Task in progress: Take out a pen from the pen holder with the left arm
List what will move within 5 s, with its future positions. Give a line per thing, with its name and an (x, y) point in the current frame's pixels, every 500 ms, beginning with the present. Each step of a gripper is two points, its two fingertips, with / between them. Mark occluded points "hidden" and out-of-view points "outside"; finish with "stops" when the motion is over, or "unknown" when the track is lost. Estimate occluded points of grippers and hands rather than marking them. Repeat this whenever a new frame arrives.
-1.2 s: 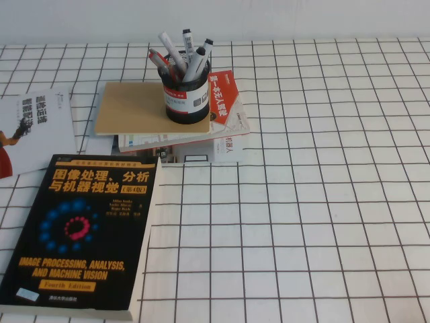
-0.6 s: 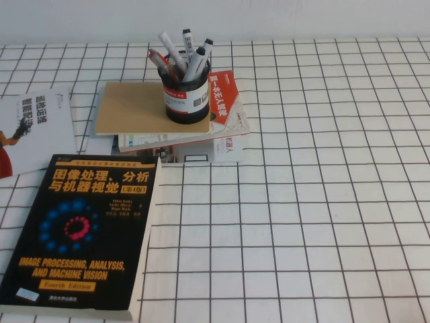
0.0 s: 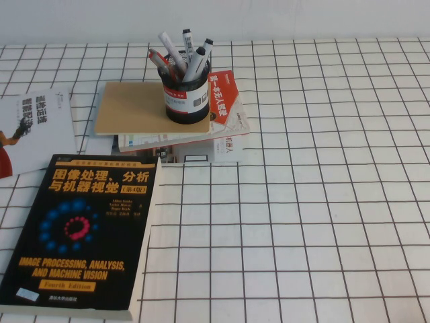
red pencil: (172, 81) (172, 81) (172, 81) (172, 81) (172, 81) (172, 81) (172, 81) (173, 81) (175, 81) (182, 68) (137, 13)
black mesh pen holder: (185, 90) (185, 90) (185, 90) (185, 90) (185, 90) (185, 90) (185, 90) (185, 90) (185, 90) (202, 94) (202, 94)
black robot gripper: outside outside outside (97, 115)/(107, 118) (118, 70)/(136, 78) (137, 78)/(166, 92) (143, 55)/(175, 67) (150, 50)/(180, 59) (158, 51)/(185, 59) (175, 51)/(183, 55) outside

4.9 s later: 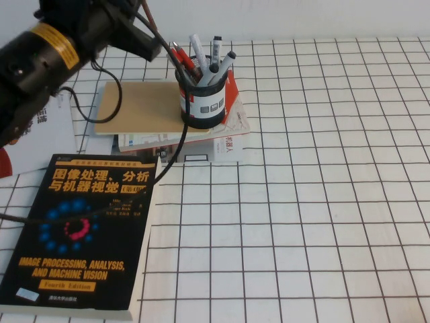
red pencil: (147, 12) (98, 19) (132, 117) (166, 215) (170, 232) (166, 229) stops
black robot gripper: outside outside outside (166, 180)/(173, 181) (166, 179)/(176, 179) (167, 177)/(180, 177) (146, 138)/(162, 140) (101, 111)/(115, 115) (59, 115)/(73, 118) outside outside

